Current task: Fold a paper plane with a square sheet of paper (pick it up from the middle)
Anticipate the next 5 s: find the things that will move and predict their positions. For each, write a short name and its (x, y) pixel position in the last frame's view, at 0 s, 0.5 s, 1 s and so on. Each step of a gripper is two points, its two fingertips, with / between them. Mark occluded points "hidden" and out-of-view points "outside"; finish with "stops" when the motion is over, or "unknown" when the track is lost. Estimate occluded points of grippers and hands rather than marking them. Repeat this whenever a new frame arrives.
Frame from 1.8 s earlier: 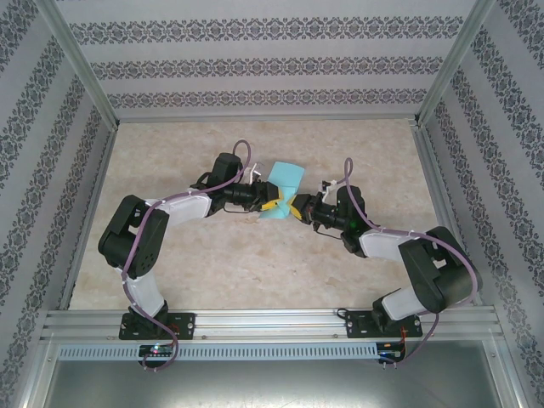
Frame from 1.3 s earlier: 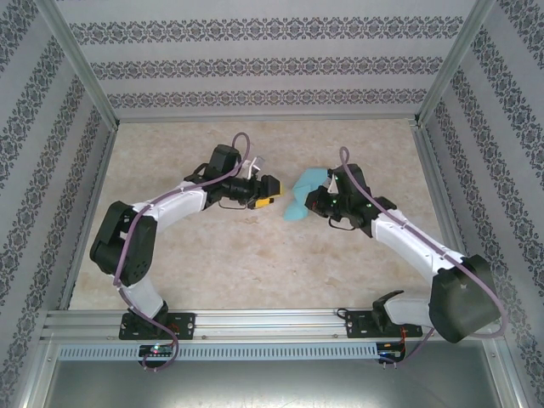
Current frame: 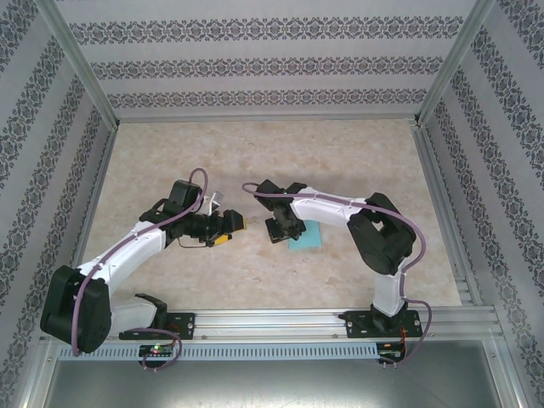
robot's left gripper: (232, 237)/(246, 228) (257, 218)/(269, 213) (290, 216)/(297, 214) (290, 225)/(297, 224) stops
robot's right gripper: (278, 238)/(289, 235) (299, 225)/(313, 226) (314, 233)/(326, 236) (313, 233)/(325, 238) (313, 235)/(324, 240) (307, 230)/(316, 236) (307, 227)/(310, 230) (304, 226)/(306, 228) (305, 226)/(309, 229) (308, 231)/(309, 233) (308, 235)/(309, 235)

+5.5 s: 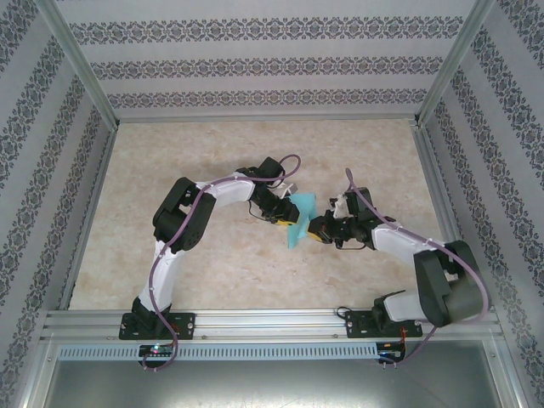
robot's left gripper: (291, 225)/(297, 224) (291, 225)/(297, 224) (291, 225)/(297, 224) (291, 225)/(297, 224) (292, 225)/(299, 225) (299, 226)/(305, 226) (301, 233)/(307, 233) (301, 231)/(307, 231) (295, 212)/(300, 211) stops

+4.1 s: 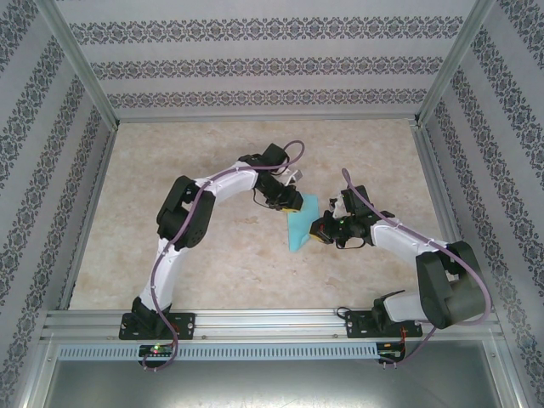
robot's right gripper: (309, 233)/(309, 234) (307, 229)/(307, 229) (301, 224)/(301, 224) (299, 225)/(299, 225) (300, 227)/(300, 227) (299, 229)/(299, 230) (297, 229)/(297, 229) (296, 230)/(296, 230) stops

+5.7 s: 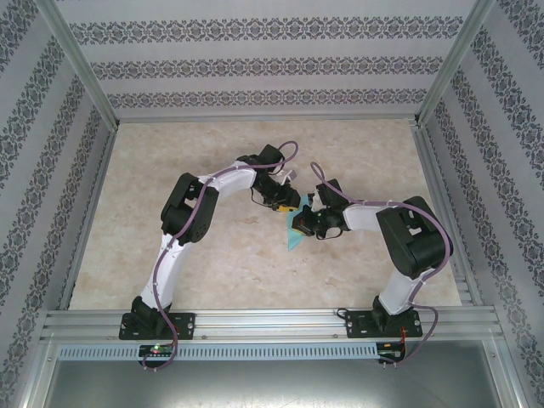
robot's left gripper: (291, 210)/(298, 209) (287, 201)/(299, 199) (265, 222)/(277, 221) (281, 239)/(288, 240) (291, 244)/(293, 245) stops
robot's right gripper: (292, 228)/(293, 228) (292, 228)/(293, 228) (288, 225)/(294, 228) (287, 224)/(294, 228) (289, 225)/(293, 228) (289, 226)/(294, 228) (289, 225)/(295, 228) (296, 224)/(301, 228) (305, 222)/(309, 226) (299, 234)/(299, 234) (300, 236)/(301, 236)

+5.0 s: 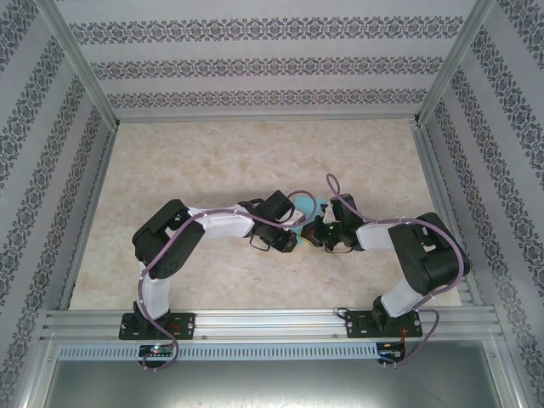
robot's left gripper: (289, 247)/(292, 248) (289, 247)/(292, 248) (289, 247)/(292, 248) (290, 247)/(292, 248) (290, 247)/(292, 248) (290, 247)/(293, 248) (294, 230)/(298, 232) (295, 232)/(298, 233) (295, 227)/(298, 228) (295, 225)/(299, 226) (293, 209)/(298, 210)
robot's right gripper: (301, 235)/(301, 236) (310, 229)/(310, 229) (318, 223)/(319, 223) (323, 213)/(323, 213) (306, 231)/(306, 231) stops

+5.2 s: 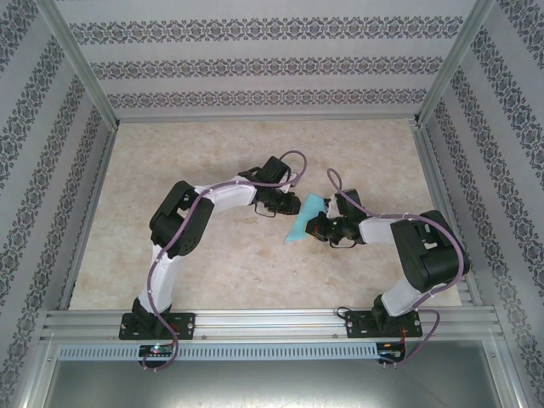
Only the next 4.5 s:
robot's left gripper: (292, 210)/(297, 211) (292, 231)/(297, 232) (294, 236)/(298, 237) (294, 236)/(298, 237) (295, 236)/(299, 237) (295, 236)/(299, 237) (301, 232)/(305, 232) stops
robot's right gripper: (306, 231)/(306, 231) (307, 232)/(307, 232) (310, 225)/(314, 228) (322, 227)/(329, 233) (318, 227)/(324, 232) (315, 223)/(319, 227) (316, 230)/(317, 231) (316, 230)/(317, 231) (312, 225)/(315, 228) (309, 225)/(310, 226)

